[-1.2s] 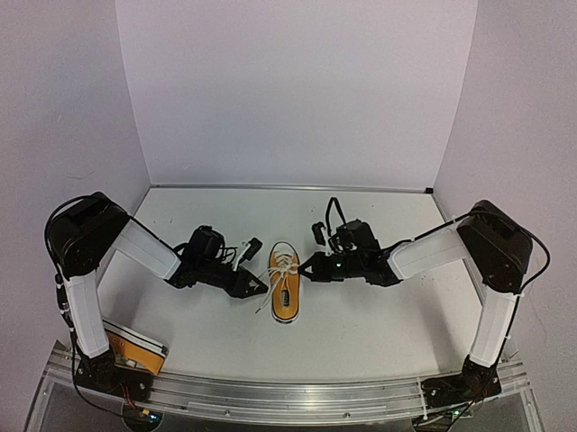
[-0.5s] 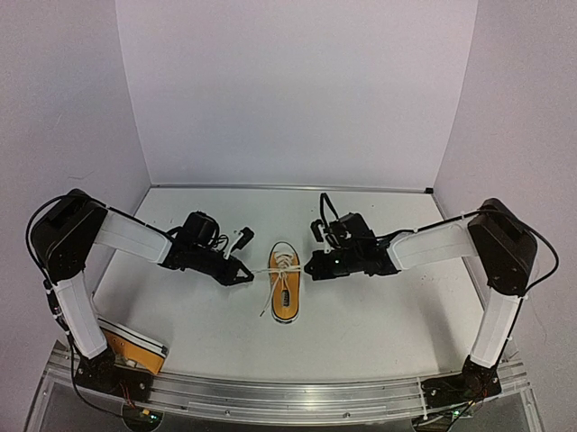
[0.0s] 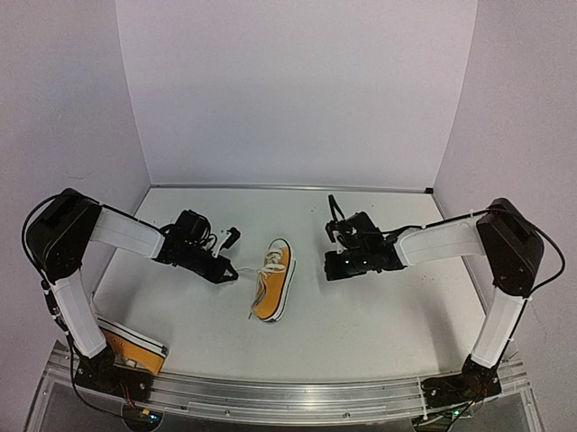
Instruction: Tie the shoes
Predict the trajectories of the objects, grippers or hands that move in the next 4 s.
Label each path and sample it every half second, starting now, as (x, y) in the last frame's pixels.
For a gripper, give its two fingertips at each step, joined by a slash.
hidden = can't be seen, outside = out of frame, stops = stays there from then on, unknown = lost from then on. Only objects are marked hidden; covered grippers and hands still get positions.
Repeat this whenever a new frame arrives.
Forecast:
orange sneaker with white laces: (275, 281) (278, 282) (281, 284) (281, 284) (342, 264) (409, 247) (434, 245) (432, 248) (432, 248)
left gripper: (237, 278)/(238, 275) (240, 266)/(240, 263) (242, 253)/(242, 249) (238, 249)/(238, 246) (240, 248)/(240, 245) (245, 247)/(245, 244) (251, 244)/(251, 241) (247, 226)/(247, 222) (234, 201)/(234, 197)
right gripper: (326, 271)/(325, 266) (299, 269)/(299, 265) (267, 267)/(267, 263) (276, 280)/(275, 271) (342, 263)/(340, 252) (408, 247)/(404, 237) (432, 244)/(428, 235) (415, 229)/(410, 219) (388, 195)/(384, 185)

